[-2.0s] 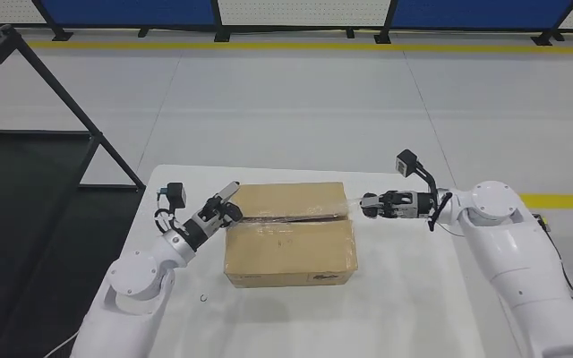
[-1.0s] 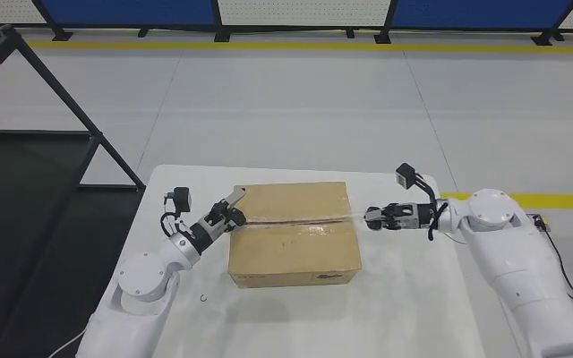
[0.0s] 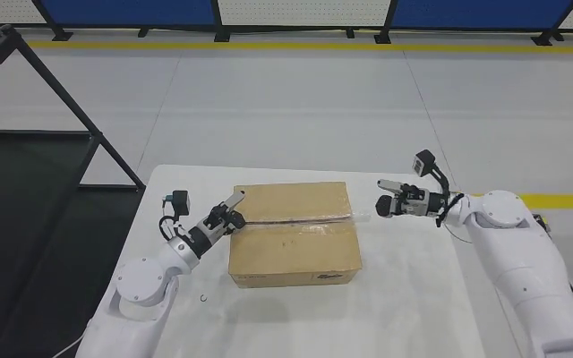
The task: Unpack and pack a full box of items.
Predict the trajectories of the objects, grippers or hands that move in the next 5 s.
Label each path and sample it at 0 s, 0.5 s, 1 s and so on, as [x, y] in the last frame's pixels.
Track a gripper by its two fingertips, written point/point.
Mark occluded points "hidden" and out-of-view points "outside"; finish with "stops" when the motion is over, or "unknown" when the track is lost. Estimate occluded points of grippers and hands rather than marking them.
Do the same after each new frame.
robot's left gripper: [238, 217]/[241, 191] [239, 218]/[241, 193] [238, 220]/[240, 195] [229, 216]/[225, 192] [188, 217]/[168, 193] [163, 226]/[134, 203] [153, 230]/[121, 208] [141, 238]/[105, 217] [136, 245]/[99, 225] [139, 248]/[103, 227] [153, 245]/[122, 224]
robot's right gripper: [379, 181]/[377, 206] [348, 188]/[351, 211] [342, 192]/[350, 219] [327, 198]/[338, 221] [308, 200]/[320, 222] [286, 199]/[300, 220] [259, 206]/[279, 223] [231, 210]/[257, 225] [213, 211]/[242, 225] [214, 211]/[242, 224] [235, 209]/[261, 223]

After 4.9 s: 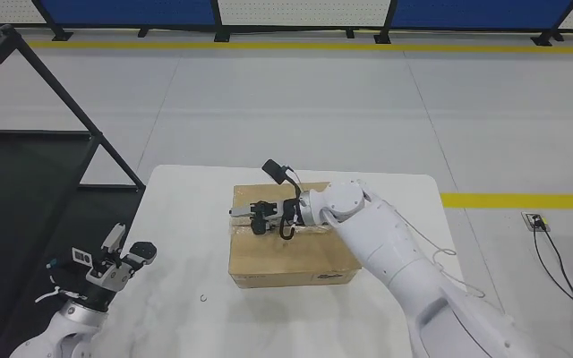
robot's left gripper: [150, 246]/[117, 225] [164, 243]/[137, 221] [173, 239]/[150, 216] [177, 235]/[156, 212] [178, 235]/[158, 212] [178, 236]/[156, 213] [180, 234]/[158, 211] [181, 234]/[162, 209] [183, 233]/[165, 208] [183, 233]/[165, 208] [185, 227]/[163, 203]
robot's right gripper: [230, 211]/[256, 225] [257, 205]/[279, 219] [282, 205]/[302, 219] [317, 205]/[331, 222] [346, 197]/[349, 210] [350, 207]/[350, 207] [352, 214]/[352, 214] [350, 219]/[350, 219] [359, 211]/[359, 211] [350, 225]/[350, 225] [345, 203]/[345, 203]

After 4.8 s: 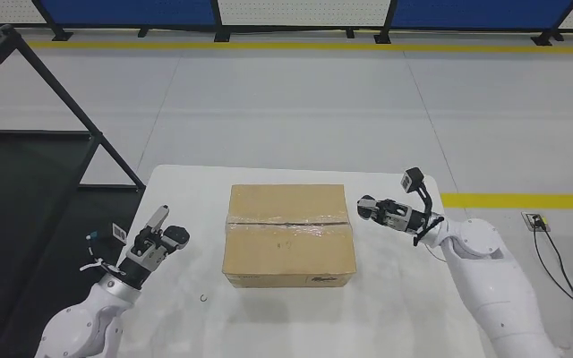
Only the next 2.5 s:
robot's left gripper: [183, 231]/[163, 206] [205, 213]/[194, 189] [232, 202]/[232, 201] [234, 208]/[234, 207] [203, 194]/[203, 193] [171, 209]/[153, 186]
robot's right gripper: [357, 201]/[357, 201] [351, 207]/[351, 207] [371, 217]/[371, 217] [373, 218]/[373, 219] [388, 211]/[388, 212] [415, 201]/[398, 221]

